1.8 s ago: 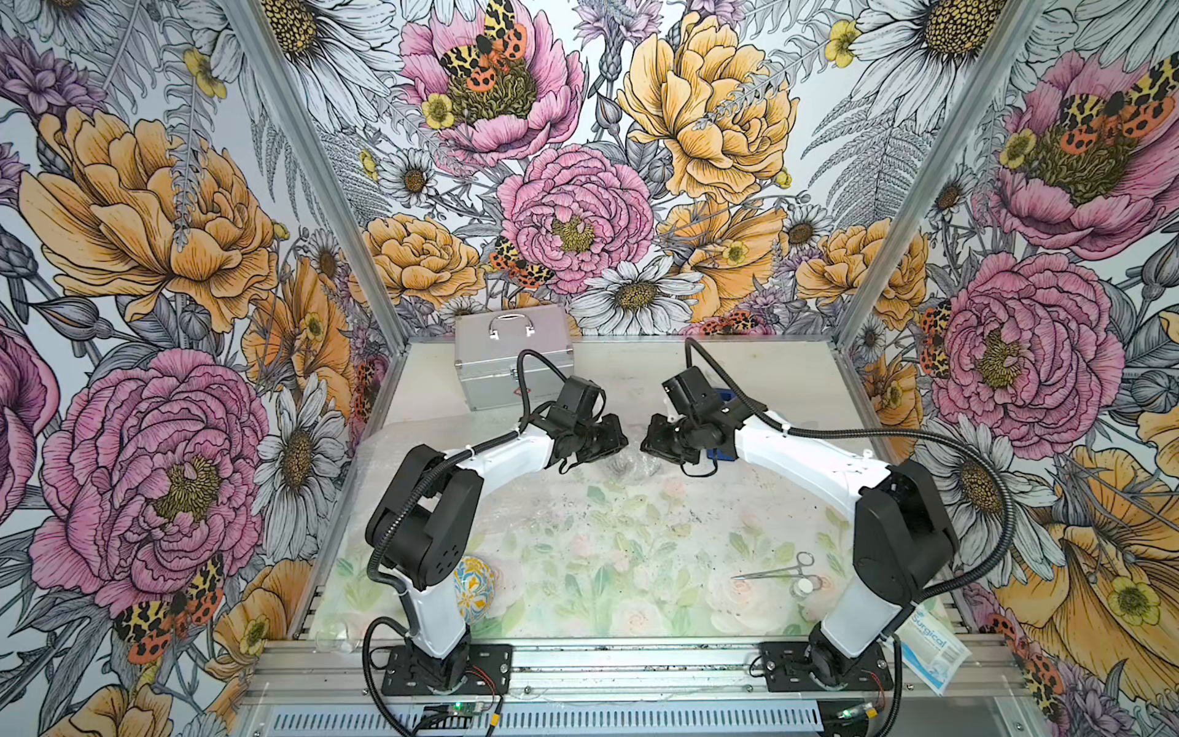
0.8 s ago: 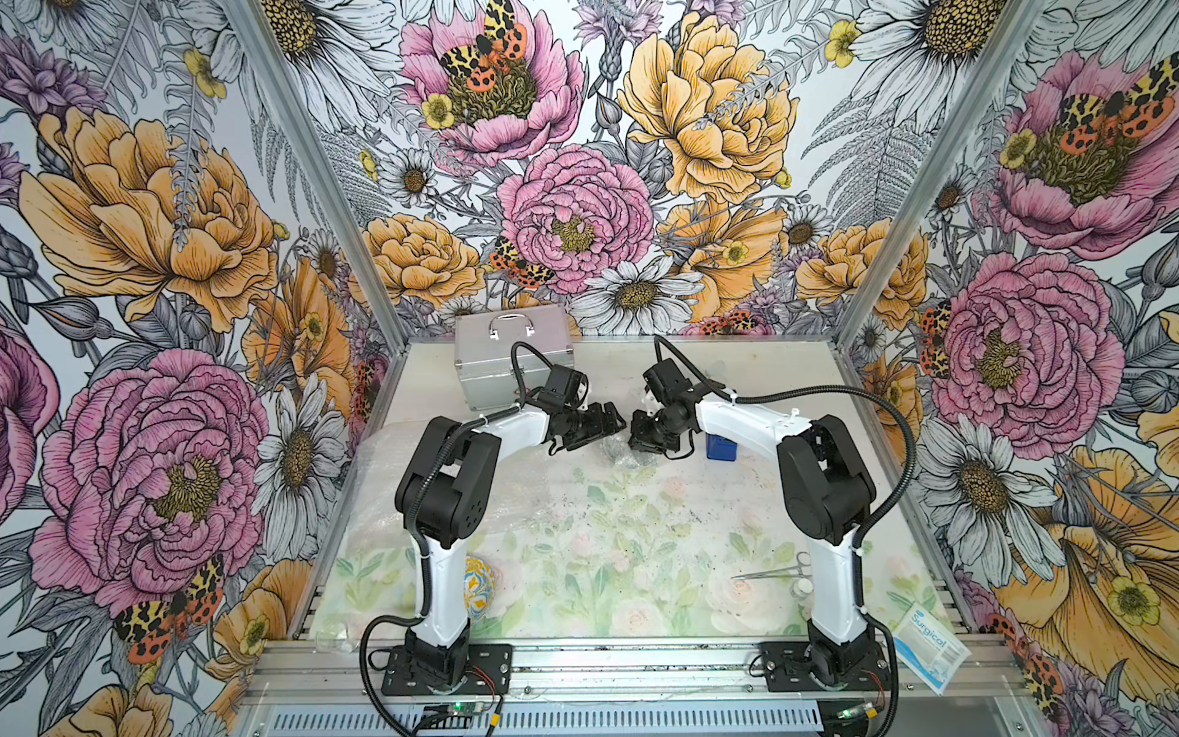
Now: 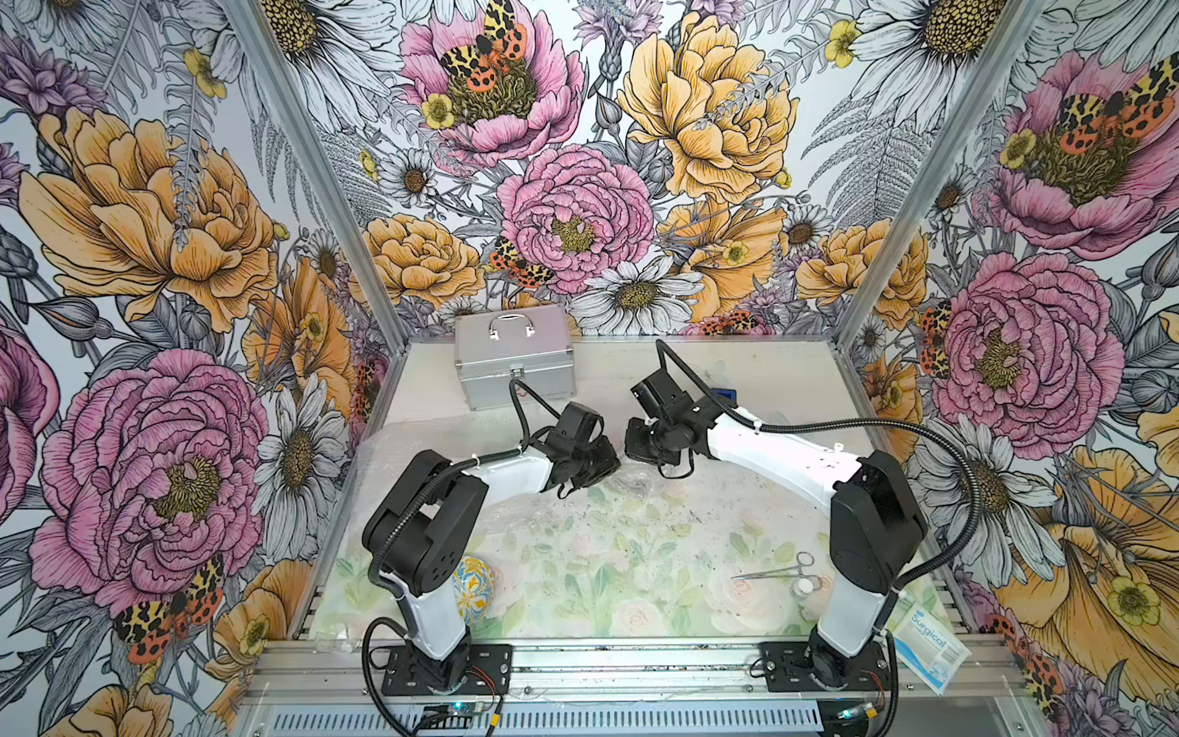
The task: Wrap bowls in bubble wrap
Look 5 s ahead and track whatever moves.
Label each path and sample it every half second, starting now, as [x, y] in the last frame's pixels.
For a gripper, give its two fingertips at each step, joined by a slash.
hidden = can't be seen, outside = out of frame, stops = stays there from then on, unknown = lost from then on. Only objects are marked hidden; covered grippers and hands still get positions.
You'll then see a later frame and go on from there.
left gripper: [617, 461]/[613, 468] [617, 456]/[615, 465] [616, 433]/[624, 451] [615, 442]/[623, 458] [618, 455]/[622, 465] [623, 463]/[623, 469] stops
right gripper: [626, 448]/[630, 457] [631, 466]/[636, 475] [633, 468]/[639, 476] [634, 467]/[639, 474] [636, 458]/[640, 465] [676, 432]/[680, 440] [748, 398]/[751, 407] [731, 411]/[734, 417] [725, 415]/[727, 421] stops

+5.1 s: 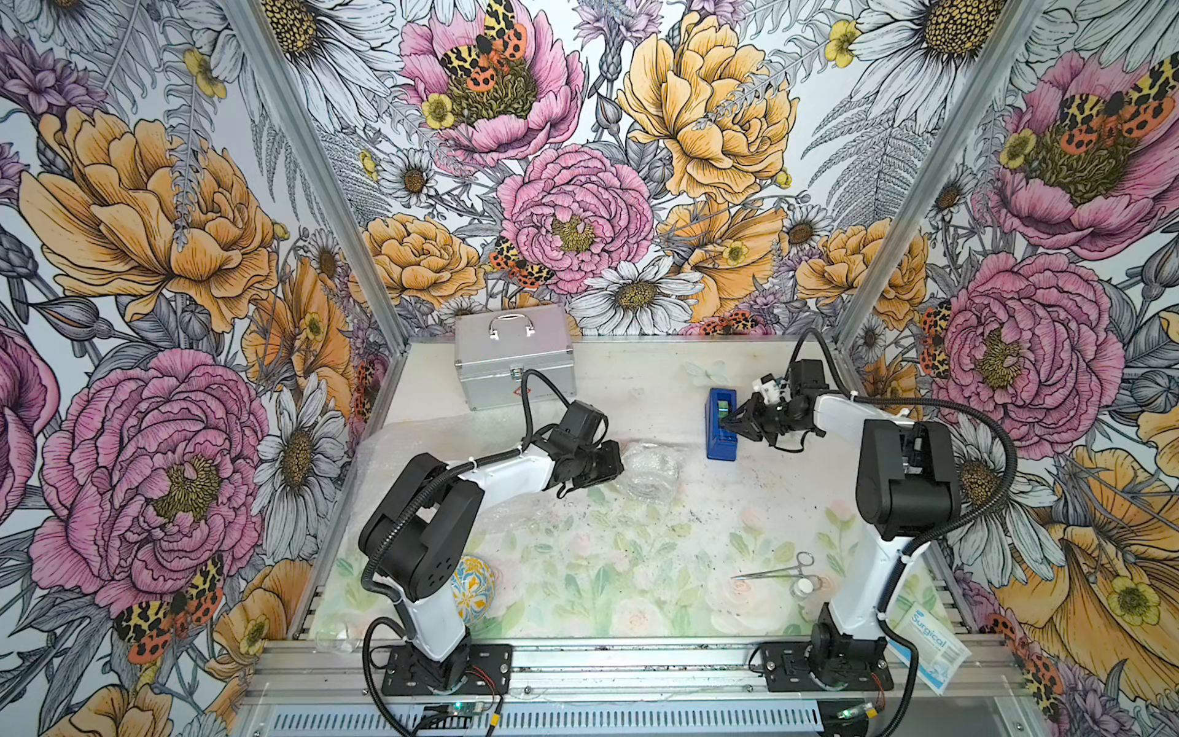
right gripper: [722, 418]/[724, 424] [722, 420]/[724, 426] [724, 407]/[726, 413] [725, 435]/[727, 439] [725, 450]/[727, 455] [728, 451]/[730, 458] [735, 455]/[737, 461] [721, 453]/[723, 458] [646, 459]/[648, 464] [631, 467]/[633, 472] [634, 477]/[636, 483]

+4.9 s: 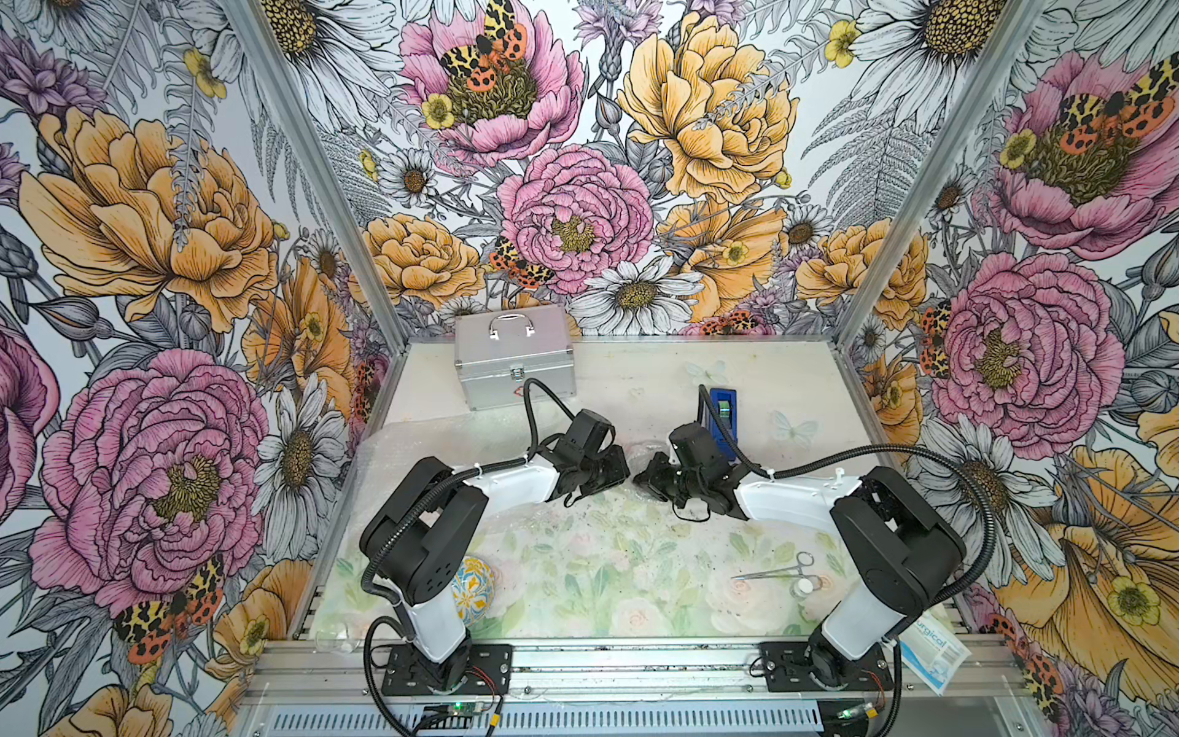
bubble-wrapped bowl: [650, 468] [650, 468] [650, 468] [651, 468] [654, 470] [654, 470] [654, 470] [654, 470] [651, 449] [651, 404] [651, 389]
left gripper: [628, 468]/[626, 475] [629, 460]/[632, 470] [630, 454]/[637, 464] [628, 457]/[634, 466] [632, 463]/[634, 470] [634, 465]/[636, 472] [636, 466]/[637, 474] [634, 465]/[636, 474] [631, 447]/[631, 456] [631, 405]/[629, 414] [623, 379]/[622, 389]
right gripper: [634, 477]/[636, 483] [634, 476]/[637, 483] [634, 475]/[637, 483] [629, 475]/[632, 482] [637, 466]/[641, 475] [639, 486]/[641, 496] [635, 484]/[638, 493] [634, 477]/[637, 486] [639, 462]/[644, 472] [665, 452]/[670, 463] [662, 455]/[667, 466]

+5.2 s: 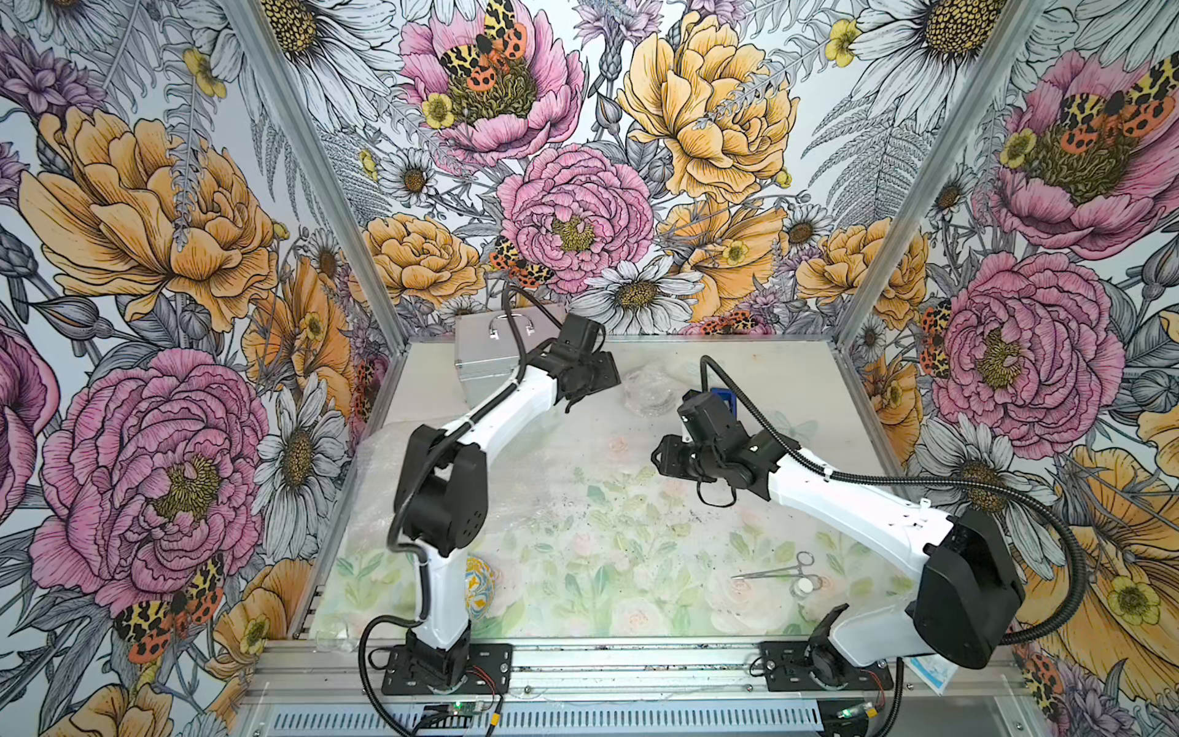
yellow and blue patterned bowl: [466, 584] [466, 584] [466, 584] [466, 584] [466, 584] [463, 585] [459, 588] [457, 588] [449, 588] [582, 501] [588, 499]
clear bubble wrap sheet: [438, 483] [438, 483] [444, 482] [471, 486] [562, 505] [594, 512] stops
left gripper: [615, 372]/[617, 383] [577, 441]/[570, 448] [552, 465]/[542, 471] [567, 470]/[558, 478] [638, 490]/[632, 498] [597, 524]/[589, 531] [479, 567]/[468, 573] [472, 582]/[461, 590] [466, 588]/[455, 595] [598, 505]/[591, 514] [604, 499]/[599, 507]
right gripper: [652, 455]/[656, 466] [648, 462]/[653, 473] [658, 461]/[663, 472] [666, 458]/[671, 469] [678, 455]/[684, 466] [681, 457]/[687, 468] [678, 462]/[683, 474] [680, 466]/[685, 477] [682, 466]/[687, 477] [709, 459]/[715, 470] [713, 462]/[718, 474]

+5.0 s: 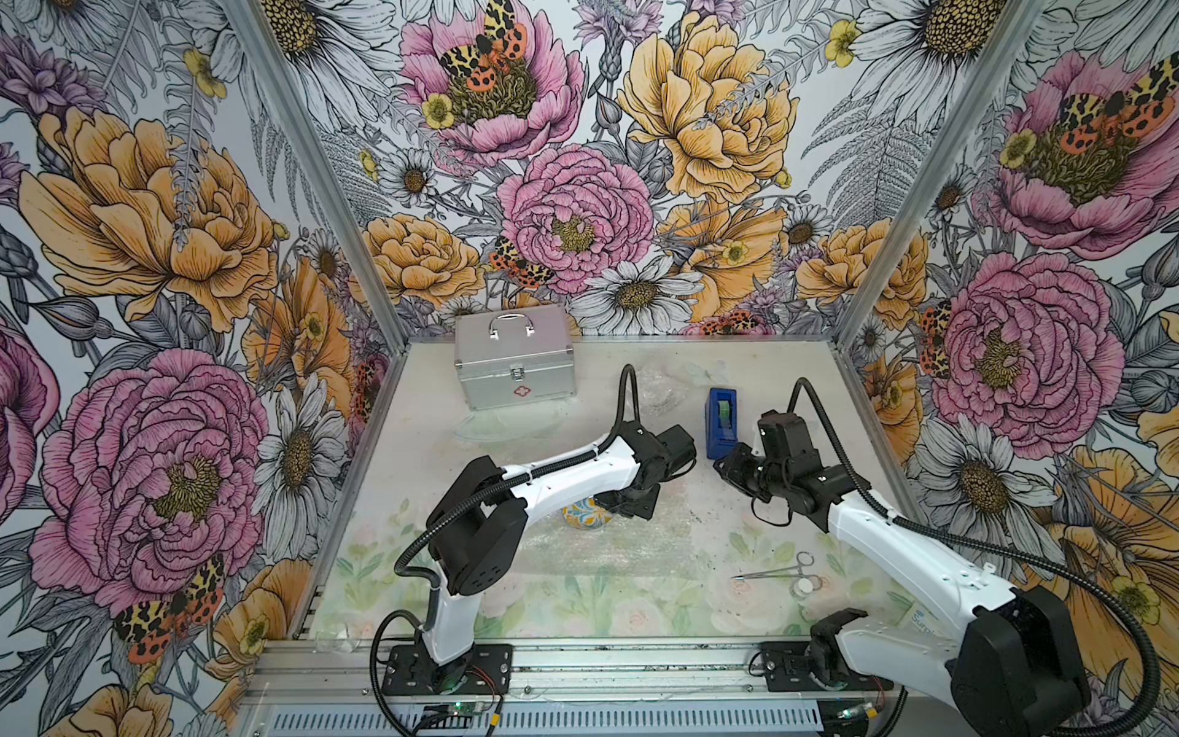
clear bubble wrap sheet: [586, 512] [586, 512] [586, 512] [584, 507] [584, 507] [580, 505] [567, 503] [558, 504] stops
left gripper: [604, 499]/[599, 507] [601, 494]/[595, 501] [599, 475]/[601, 488] [560, 457]/[562, 468] [564, 442]/[569, 457] [590, 453]/[592, 469] [609, 474]/[606, 490] [604, 492]/[601, 506] [601, 485]/[599, 500] [599, 481]/[597, 496] [584, 480]/[581, 494]
right gripper: [713, 462]/[718, 474] [713, 462]/[718, 474] [704, 470]/[711, 479] [661, 531]/[665, 542] [674, 564]/[678, 575] [664, 539]/[667, 550] [624, 475]/[627, 485] [604, 458]/[608, 466] [599, 462]/[605, 471] [613, 472]/[617, 481] [608, 485]/[612, 494]

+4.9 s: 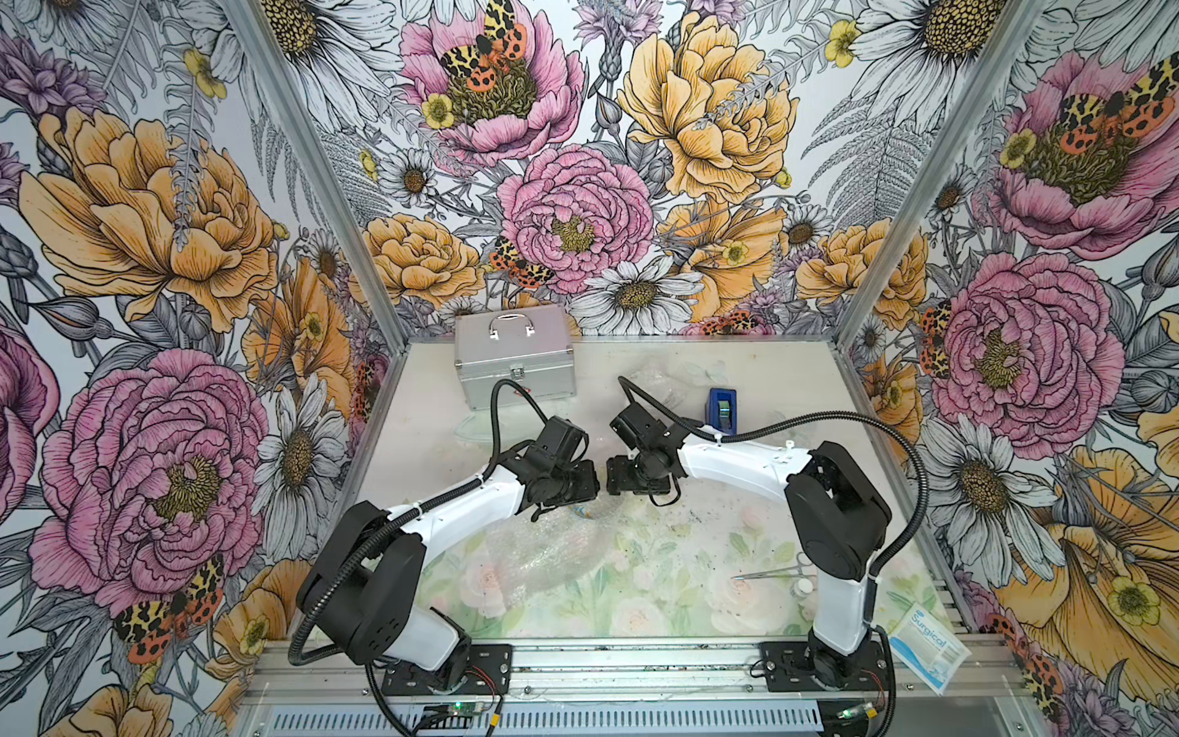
clear bubble wrap sheet: [556, 505] [553, 505] [554, 505] [570, 505] [588, 505] stops
left gripper: [599, 481]/[597, 496] [523, 475]/[518, 486] [491, 469]/[485, 480] [545, 455]/[541, 467] [613, 468]/[612, 481] [613, 485]/[610, 494] [610, 487]/[606, 496] [619, 499]/[617, 508] [622, 501]/[620, 510] [606, 461]/[609, 471] [607, 474]/[611, 483]

